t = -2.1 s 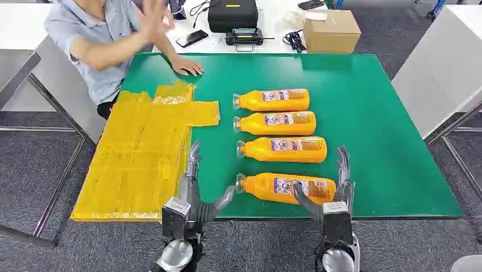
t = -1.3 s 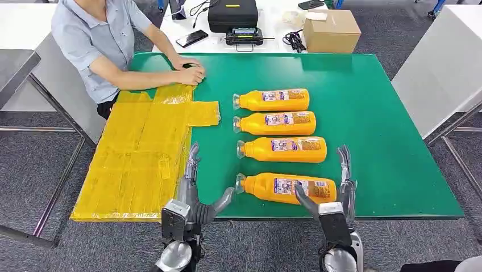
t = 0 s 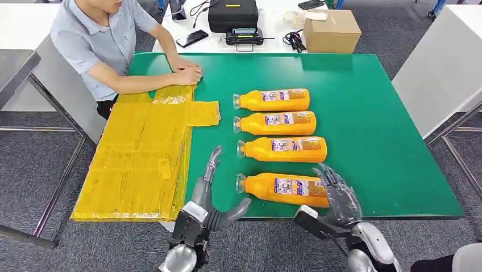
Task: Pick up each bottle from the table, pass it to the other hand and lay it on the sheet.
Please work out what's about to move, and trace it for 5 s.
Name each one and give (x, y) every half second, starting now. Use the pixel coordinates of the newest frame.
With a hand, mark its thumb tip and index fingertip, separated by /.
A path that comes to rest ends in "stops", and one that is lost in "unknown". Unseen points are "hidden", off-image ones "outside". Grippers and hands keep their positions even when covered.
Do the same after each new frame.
orange detergent bottle: (288, 189) (288, 189) (288, 187) (288, 187) (284, 180) (279, 173) (274, 159) (266, 159) (247, 173) (239, 177) (237, 175)
left robot hand: (249, 200)/(220, 147) (255, 201)/(227, 146) (256, 201)/(228, 146) (258, 203)/(230, 146) (253, 196)/(221, 142) (247, 190)/(212, 138) (237, 185)/(206, 138) (236, 194)/(216, 149) (243, 194)/(222, 150) (243, 187)/(228, 139) (244, 183)/(233, 142)
right robot hand: (303, 208)/(315, 168) (297, 203)/(304, 164) (297, 201)/(300, 164) (298, 201)/(304, 165) (294, 200)/(301, 164) (289, 199)/(297, 164) (283, 192)/(294, 157) (274, 193)/(287, 159) (260, 209)/(267, 171) (253, 211)/(259, 171) (250, 210)/(255, 170)
seated person's right hand (as seen in image): (179, 71)/(190, 71) (179, 71)/(190, 71) (179, 71)/(190, 71) (179, 71)/(190, 71) (175, 71)/(184, 71) (171, 71)/(179, 72) stops

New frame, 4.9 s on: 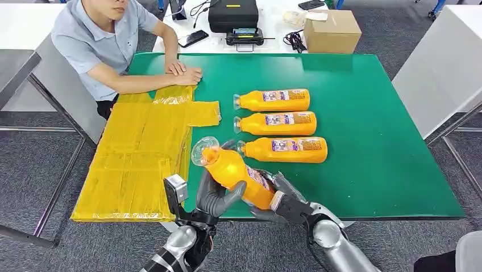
orange detergent bottle: (237, 174) (235, 177) (232, 178) (206, 170) (183, 168) (162, 168) (161, 170) (163, 165) (168, 153) (169, 151) (177, 149)
white handheld scanner: hidden hidden hidden hidden hidden (438, 150) (420, 157) (418, 161) (423, 160) hidden hidden
left robot hand: (244, 183)/(233, 141) (246, 183)/(234, 149) (248, 187)/(227, 158) (223, 188)/(221, 151) (200, 186)/(205, 151) (181, 184)/(188, 154) (178, 187)/(188, 155) (180, 181)/(189, 149) (182, 168)/(190, 143) (183, 165)/(190, 142) (190, 168)/(199, 144)
right robot hand: (251, 210)/(256, 169) (248, 213)/(252, 172) (250, 214)/(252, 161) (262, 199)/(273, 148) (267, 193)/(282, 143) (269, 190)/(285, 141) (269, 192)/(284, 143) (270, 194)/(285, 145) (270, 193)/(285, 145) (270, 194)/(286, 146) (275, 196)/(292, 146)
hand of person with red bracelet: outside outside outside outside outside (432, 105)/(417, 115) (408, 116)/(393, 127) (403, 122)/(388, 133) (406, 121)/(392, 132) (461, 100)/(448, 110) outside

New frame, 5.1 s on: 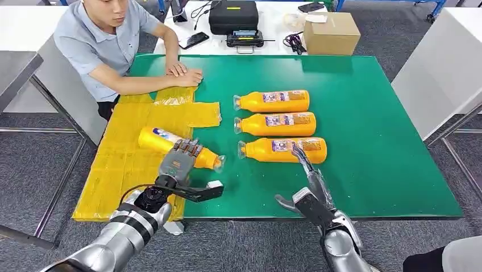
orange detergent bottle: (179, 148) (181, 144) (175, 141) (167, 138) (165, 142) (163, 144) (163, 144) (163, 144) (163, 144) (165, 127) (171, 89)
orange detergent bottle: (284, 150) (284, 150) (284, 150) (284, 150) (284, 150) (284, 150) (284, 150) (288, 158) (295, 171) stops
left robot hand: (191, 168)/(202, 145) (193, 165)/(203, 143) (188, 162)/(197, 139) (183, 161)/(188, 137) (174, 168)/(173, 134) (177, 171)/(163, 130) (195, 169)/(157, 128) (195, 175)/(162, 135) (199, 184)/(179, 145) (199, 188)/(174, 147) (209, 192)/(183, 149)
right robot hand: (276, 196)/(294, 147) (279, 197)/(298, 148) (279, 197)/(299, 150) (279, 199)/(299, 153) (282, 207)/(302, 159) (286, 207)/(310, 161) (294, 197)/(330, 155) (308, 189)/(347, 155) (310, 196)/(334, 159) (310, 203)/(327, 164) (307, 201)/(320, 162)
seated person's left hand (as seen in image): (196, 71)/(203, 76) (195, 71)/(203, 75) (195, 71)/(203, 75) (195, 71)/(203, 75) (195, 71)/(203, 75) (196, 69)/(203, 74) (206, 78)/(211, 84) (247, 139)/(249, 152) (228, 152)/(227, 164) (180, 124)/(172, 134) (181, 65)/(182, 74)
seated person's right hand (as seen in image): (169, 73)/(177, 75) (169, 72)/(177, 74) (169, 72)/(177, 74) (169, 72)/(177, 74) (169, 72)/(177, 74) (168, 71)/(176, 73) (167, 70)/(174, 71) (168, 73)/(176, 75) (169, 74)/(178, 77) (168, 73)/(177, 75) (170, 60)/(178, 63)

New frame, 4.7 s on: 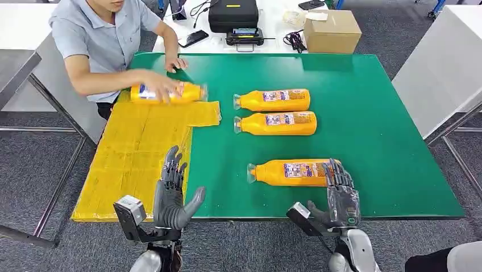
orange detergent bottle: (167, 93) (174, 85) stops
orange detergent bottle: (297, 172) (297, 172) (297, 172) (297, 172) (297, 172) (297, 172) (299, 172) (295, 171) (289, 169) (283, 165) (268, 161)
left robot hand: (202, 189)/(177, 147) (213, 194)/(187, 151) (220, 197)/(193, 153) (225, 199)/(199, 154) (229, 201)/(203, 155) (232, 203)/(207, 157) (235, 205)/(210, 158) (234, 202)/(208, 155) (230, 198)/(206, 155) (225, 196)/(206, 159) (233, 204)/(221, 167)
right robot hand: (309, 202)/(325, 164) (305, 200)/(316, 160) (306, 194)/(316, 154) (307, 190)/(316, 149) (306, 189)/(314, 150) (308, 187)/(315, 152) (313, 186)/(319, 156) (312, 187)/(316, 159) (308, 189)/(310, 160) (303, 191)/(305, 159) (285, 189)/(288, 155)
seated person's left hand (as seen in image): (182, 86)/(179, 97) (180, 52)/(183, 60) (188, 52)/(193, 58) (194, 60)/(200, 65) stops
seated person's right hand (as seen in image): (168, 71)/(175, 72) (172, 53)/(179, 56) (176, 54)/(186, 56) (178, 59)/(190, 59) stops

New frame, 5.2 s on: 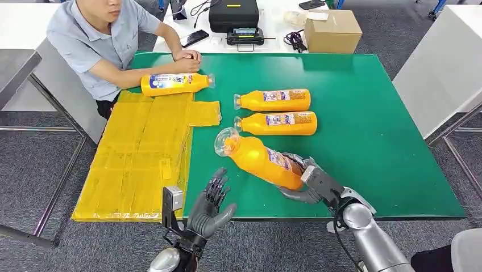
orange detergent bottle: (263, 161) (255, 159) (246, 157) (238, 153) (233, 150) (230, 148) (228, 150) (221, 154) (182, 153) (161, 153) (158, 151)
left robot hand: (235, 205)/(224, 168) (240, 194)/(222, 154) (244, 178)/(213, 146) (249, 172)/(214, 143) (248, 167)/(215, 141) (243, 161)/(214, 139) (244, 161)/(212, 140) (234, 170)/(210, 137) (196, 168)/(191, 133) (175, 167)/(178, 134) (170, 165)/(176, 135)
right robot hand: (280, 189)/(283, 154) (273, 189)/(277, 154) (263, 187)/(267, 152) (255, 185)/(260, 151) (251, 184)/(256, 149) (247, 185)/(254, 149) (253, 188)/(251, 142) (282, 184)/(292, 141) (284, 183)/(299, 140) (280, 180)/(295, 137) (277, 178)/(292, 135)
hand of person with red bracelet: outside outside outside outside outside outside outside outside (473, 92)/(459, 106) (444, 103)/(430, 116) (430, 110)/(416, 123)

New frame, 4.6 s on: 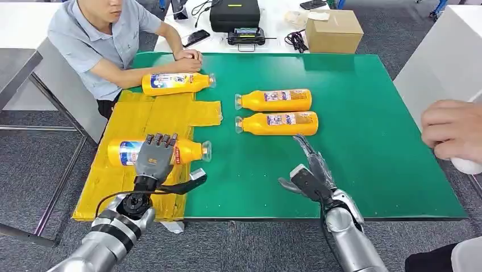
orange detergent bottle: (157, 153) (159, 151) (160, 150) (160, 150) (160, 153) (160, 152) (160, 152) (160, 152) (163, 134) (166, 112) (168, 98)
orange detergent bottle: (277, 123) (277, 123) (277, 123) (277, 123) (277, 123) (278, 124) (284, 130) (290, 160) (291, 168) stops
white handheld scanner: (466, 158) (460, 160) (453, 162) (468, 159) hidden hidden hidden hidden hidden hidden hidden
left robot hand: (172, 167)/(176, 135) (170, 164)/(176, 135) (168, 162)/(175, 136) (169, 161)/(176, 137) (183, 169)/(184, 139) (205, 180)/(200, 139) (218, 181)/(188, 134) (203, 192)/(165, 145) (201, 192)/(162, 145) (203, 187)/(165, 142) (209, 186)/(173, 141)
right robot hand: (279, 180)/(294, 136) (277, 178)/(292, 135) (274, 177)/(289, 133) (274, 176)/(289, 133) (281, 177)/(301, 135) (292, 178)/(316, 139) (304, 172)/(336, 133) (290, 180)/(322, 139) (292, 185)/(322, 144) (300, 189)/(328, 147) (307, 190)/(332, 149)
seated person's left hand (as seen in image): (195, 60)/(201, 65) (195, 61)/(201, 65) (196, 62)/(202, 66) (196, 62)/(202, 67) (196, 59)/(202, 65) (205, 60)/(208, 72) (244, 114)/(243, 125) (258, 152)/(252, 162) (236, 137)/(231, 148) (207, 110)/(203, 122) (189, 90)/(186, 103)
hand of person with red bracelet: (437, 106)/(423, 119) (428, 111)/(414, 124) (419, 117)/(406, 129) (435, 107)/(421, 120) outside outside outside outside outside outside outside

